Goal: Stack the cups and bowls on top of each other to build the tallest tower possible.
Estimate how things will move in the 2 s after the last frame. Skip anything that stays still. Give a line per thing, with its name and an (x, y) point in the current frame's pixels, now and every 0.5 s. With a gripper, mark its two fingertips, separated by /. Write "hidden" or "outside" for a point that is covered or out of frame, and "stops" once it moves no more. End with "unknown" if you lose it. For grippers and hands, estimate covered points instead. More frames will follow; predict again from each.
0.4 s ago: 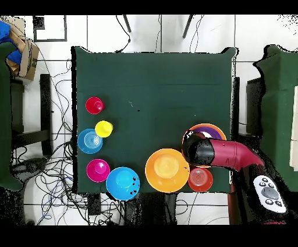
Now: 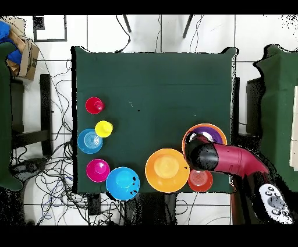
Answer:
gripper: (198, 136)/(198, 136) (190, 131)/(190, 131) (184, 128)/(184, 128) (178, 128)/(178, 128) (176, 129)/(176, 129)

